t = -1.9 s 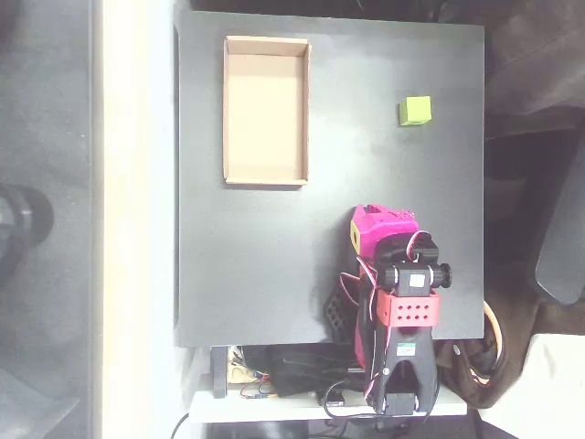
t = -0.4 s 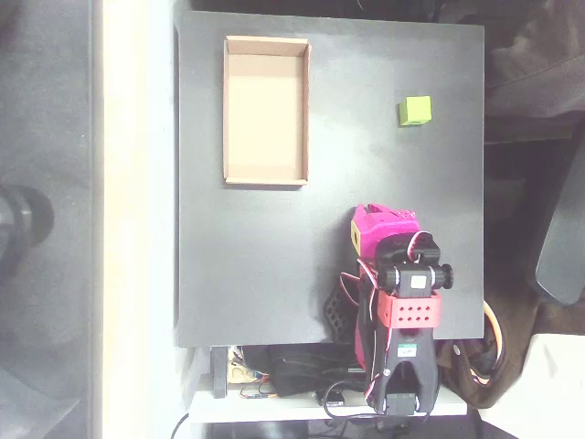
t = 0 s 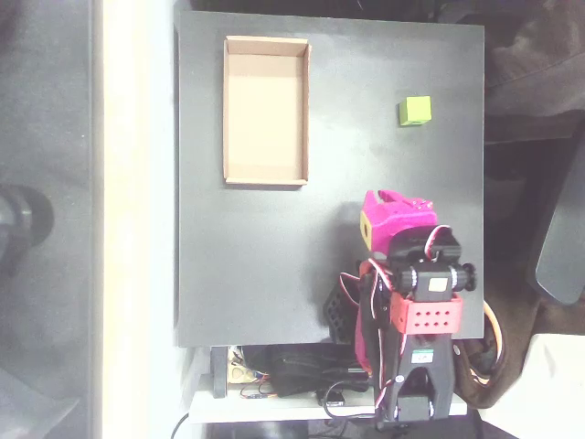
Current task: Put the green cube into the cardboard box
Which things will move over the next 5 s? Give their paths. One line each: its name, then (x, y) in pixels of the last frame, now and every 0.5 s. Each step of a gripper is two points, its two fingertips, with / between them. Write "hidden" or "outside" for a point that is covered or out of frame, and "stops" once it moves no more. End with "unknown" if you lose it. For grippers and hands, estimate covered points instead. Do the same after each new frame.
gripper: (373, 193)/(374, 193) (403, 129)/(404, 129) (463, 67)/(464, 67) (481, 51)/(493, 54) (453, 65)/(497, 76) (411, 82)/(451, 88) (399, 98)/(436, 104) (394, 112)/(429, 118) (393, 114)/(428, 119) (393, 114)/(419, 118) (394, 113)/(411, 116)

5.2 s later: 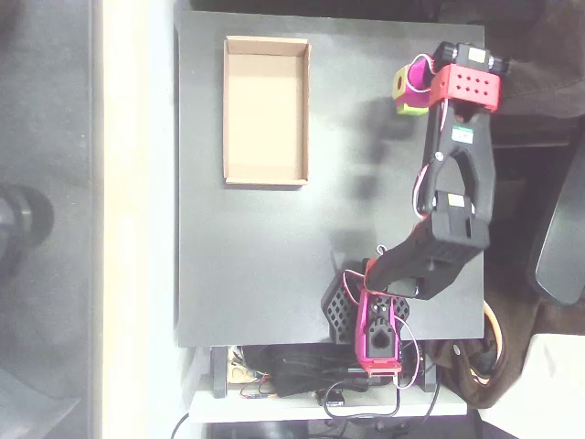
green cube: (412, 101) hidden (429, 40) (331, 54) (281, 72) hidden hidden hidden hidden hidden hidden
gripper: (400, 103)/(418, 106) (437, 53)/(460, 57) (406, 36)/(434, 34) (306, 58)/(332, 46) (264, 81)/(285, 69) (260, 107)/(278, 96) (264, 122)/(280, 112) (262, 120)/(277, 110) (261, 120)/(277, 110) (261, 120)/(287, 104) (257, 107)/(284, 90)

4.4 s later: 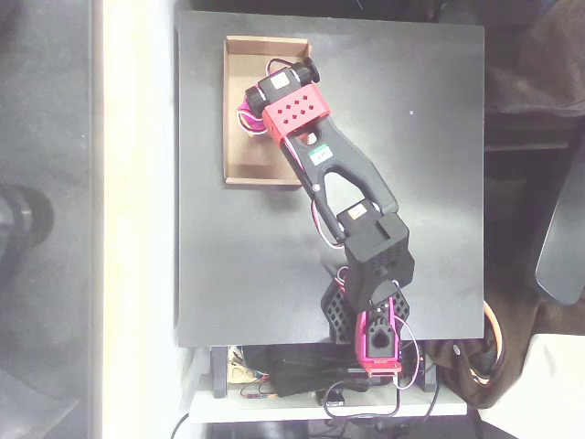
gripper: (261, 120)/(287, 104) (259, 113)/(285, 96) (254, 71)/(287, 51) (328, 35)/(374, 18) (457, 39)/(494, 37) (440, 109)/(450, 109) (397, 161)/(398, 161) (375, 190)/(376, 190) (370, 202)/(371, 202) (368, 203)/(369, 204) (367, 210)/(368, 210)

